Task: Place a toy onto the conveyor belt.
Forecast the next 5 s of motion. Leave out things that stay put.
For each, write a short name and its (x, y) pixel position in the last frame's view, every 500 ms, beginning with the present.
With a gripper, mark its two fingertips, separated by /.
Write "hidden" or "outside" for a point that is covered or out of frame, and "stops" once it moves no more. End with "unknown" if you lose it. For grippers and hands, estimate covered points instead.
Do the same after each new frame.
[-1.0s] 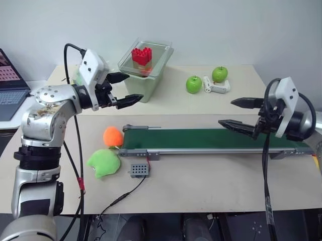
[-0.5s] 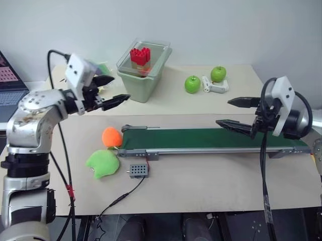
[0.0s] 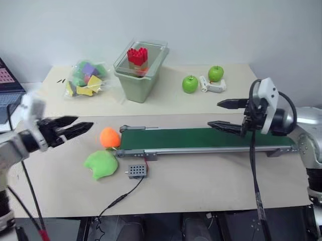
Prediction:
green plush toy: (104, 163) (104, 163) (104, 163) (99, 162) (87, 160) (76, 158) (82, 141) (110, 135) (137, 129) (149, 133) (159, 138)
left gripper: (78, 117)/(94, 123) (66, 159)/(69, 161) (84, 161)/(85, 172) (88, 154)/(90, 163) (78, 154)/(80, 157) (68, 153)/(70, 152) (77, 138)/(80, 136) (106, 132)/(111, 133) (136, 126)/(142, 131) (146, 130)/(153, 135) (151, 135)/(150, 150)
right gripper: (217, 104)/(207, 123) (217, 103)/(209, 122) (225, 100)/(216, 120) (230, 100)/(220, 120) (231, 102)/(220, 122) (232, 104)/(221, 124) (227, 106)/(216, 126) (226, 108)/(215, 127) (225, 109)/(213, 128) (234, 114)/(225, 135) (235, 114)/(224, 134)

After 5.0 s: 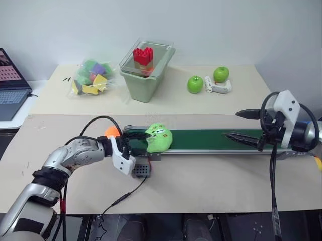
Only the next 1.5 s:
green plush toy: (159, 138) (186, 137) (215, 136) (242, 136)
left gripper: (151, 135)/(150, 150) (130, 128)/(131, 152) (130, 109)/(135, 131) (130, 96)/(142, 114)
right gripper: (235, 114)/(224, 134) (236, 114)/(226, 135) (238, 109)/(227, 129) (238, 103)/(225, 122)

